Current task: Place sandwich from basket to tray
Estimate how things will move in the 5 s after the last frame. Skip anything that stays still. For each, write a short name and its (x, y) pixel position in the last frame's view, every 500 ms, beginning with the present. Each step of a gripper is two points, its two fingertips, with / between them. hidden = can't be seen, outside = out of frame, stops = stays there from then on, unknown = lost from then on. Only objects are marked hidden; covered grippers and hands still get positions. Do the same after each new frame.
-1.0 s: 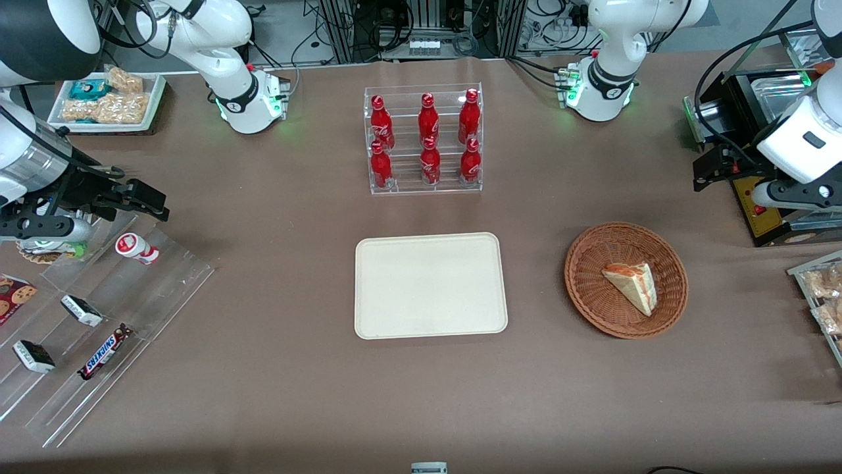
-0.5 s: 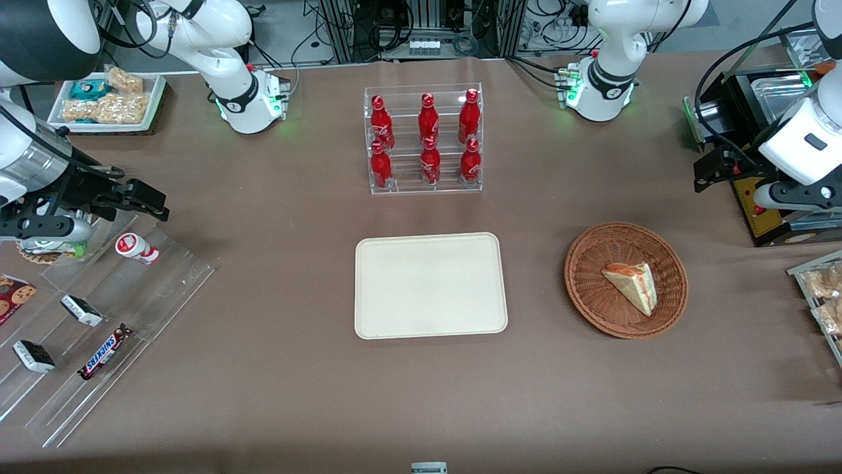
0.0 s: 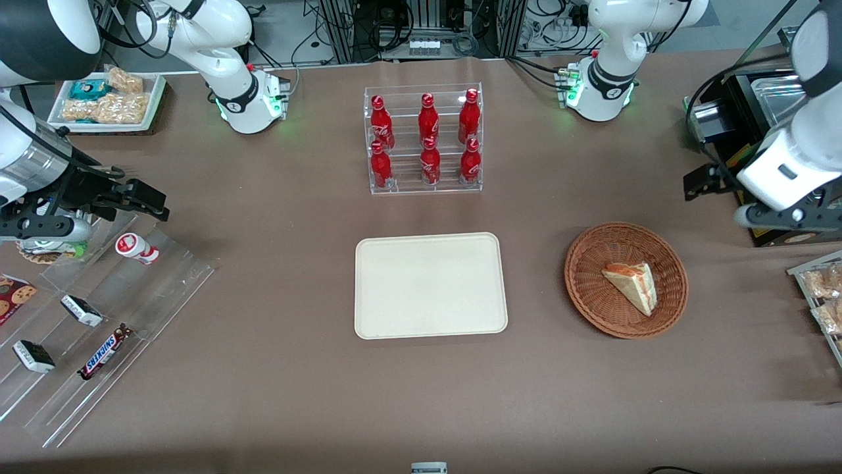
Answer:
triangular sandwich: (633, 286) (633, 286) (633, 286) (633, 286) (632, 288) (592, 293) (512, 297) (442, 297) (432, 289) stops
gripper: (688, 197)/(741, 199) (661, 243)/(706, 244) (651, 278)/(685, 260) (637, 283)/(658, 256) (632, 283)/(642, 269) (617, 286)/(623, 279) (508, 286)/(514, 284) (439, 281)/(445, 280) (428, 276)/(440, 275) (428, 282)/(468, 273) (550, 270)/(595, 255)

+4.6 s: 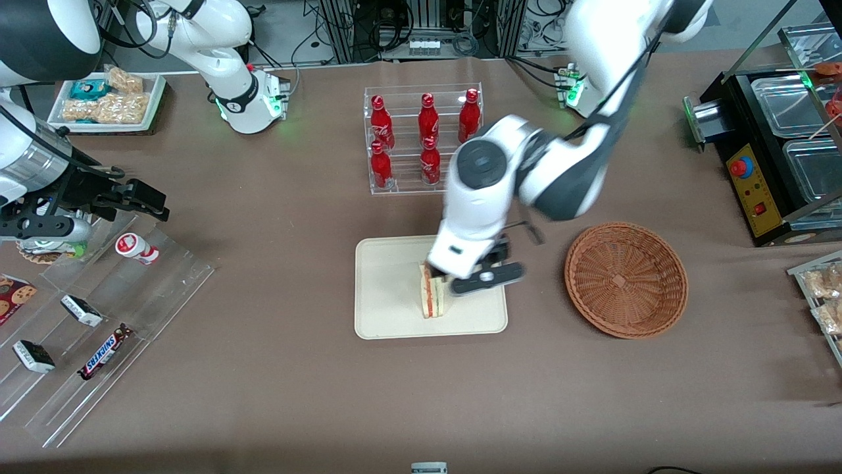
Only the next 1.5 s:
gripper: (445, 279)/(486, 268) (576, 269)/(621, 254) (673, 229)/(724, 224) (728, 195)/(785, 194)

